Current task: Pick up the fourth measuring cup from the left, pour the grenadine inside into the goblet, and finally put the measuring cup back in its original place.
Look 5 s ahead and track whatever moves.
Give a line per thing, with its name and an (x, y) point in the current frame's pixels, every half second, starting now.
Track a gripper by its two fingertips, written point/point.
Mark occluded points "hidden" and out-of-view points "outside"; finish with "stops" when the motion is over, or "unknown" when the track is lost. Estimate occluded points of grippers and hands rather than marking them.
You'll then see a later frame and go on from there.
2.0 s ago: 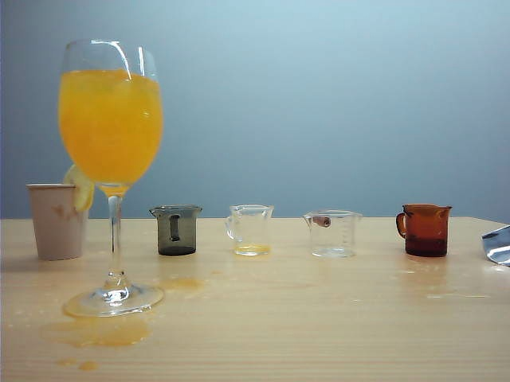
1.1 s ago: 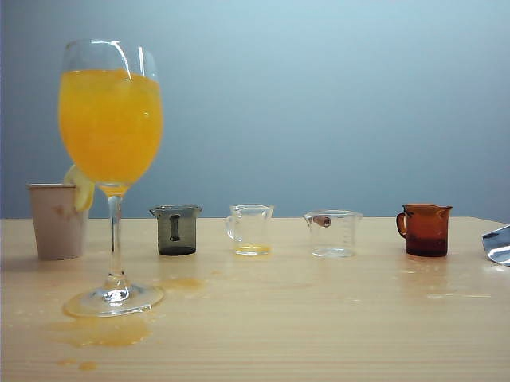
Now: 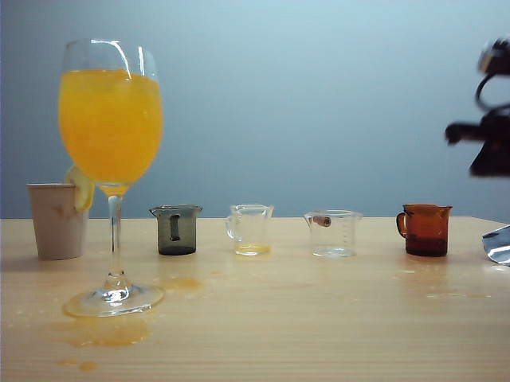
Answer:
amber glass measuring cup: (425, 230) (425, 230) (425, 230) (423, 228) (373, 176) (263, 82) (193, 46) (171, 41) (161, 30) (155, 17) (151, 13)
robot's right gripper: (474, 171)/(474, 171) (434, 219)/(467, 219) (399, 235)/(455, 233) (396, 239)/(440, 238) (353, 185)/(379, 186) (197, 63)/(226, 75) (160, 55)/(192, 60) (137, 51)/(169, 48) (137, 42)/(166, 31) (133, 27)/(159, 11) (130, 26)/(151, 2)

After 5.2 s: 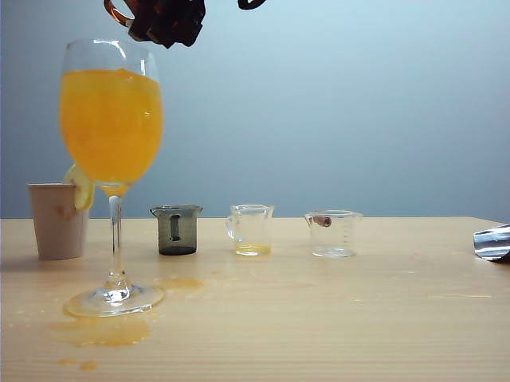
amber glass measuring cup: (149, 12) (138, 15) (131, 17) (131, 14) (131, 12) (131, 11) (130, 10) (127, 9) (125, 7) (127, 6) (128, 3)
robot's right gripper: (132, 26)/outside (114, 34)/(129, 5) (112, 30)/outside (113, 28)/outside (113, 24)/outside (113, 23)/outside (113, 21)/outside (103, 16)/outside (108, 18)/outside (110, 14)/outside (112, 13)/outside

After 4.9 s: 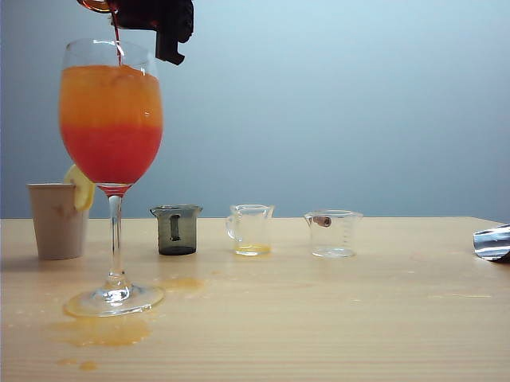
amber glass measuring cup: (129, 4) (127, 2) (128, 2) (131, 2) (129, 0) (124, 0) (123, 0) (125, 0) (124, 0) (122, 0) (118, 0)
robot's right gripper: (112, 14)/outside (109, 11)/outside (110, 11)/outside (114, 10)/outside outside outside outside outside outside outside outside

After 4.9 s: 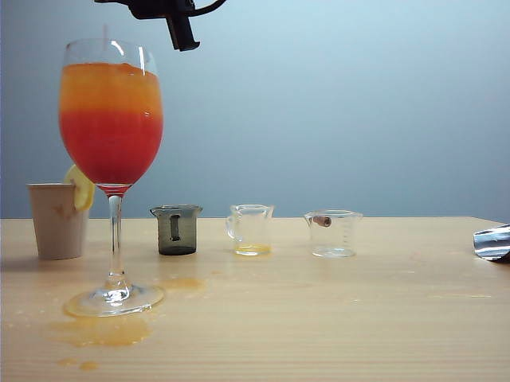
amber glass measuring cup: (118, 0) (116, 0) (117, 0) (117, 0) (115, 0) (113, 0) hidden hidden hidden (315, 16) (417, 75)
robot's right gripper: outside outside outside outside outside outside outside outside outside (284, 7)/(314, 18) (397, 97)/(445, 100)

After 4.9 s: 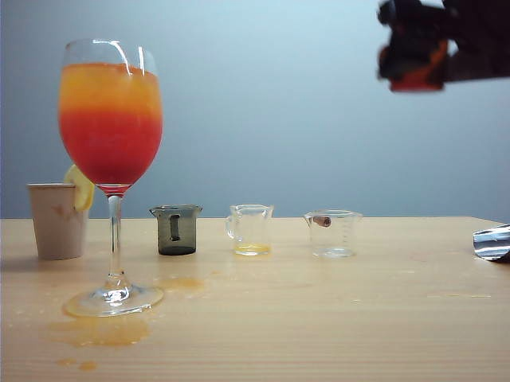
amber glass measuring cup: (415, 64) (428, 138) (421, 183) (415, 218) (415, 230) stops
robot's right gripper: (381, 73)/(429, 77) (396, 148)/(443, 148) (398, 208)/(442, 208) (388, 229)/(428, 228) (374, 237)/(434, 233) (391, 225)/(451, 221) (459, 134)/(459, 134) outside outside outside outside

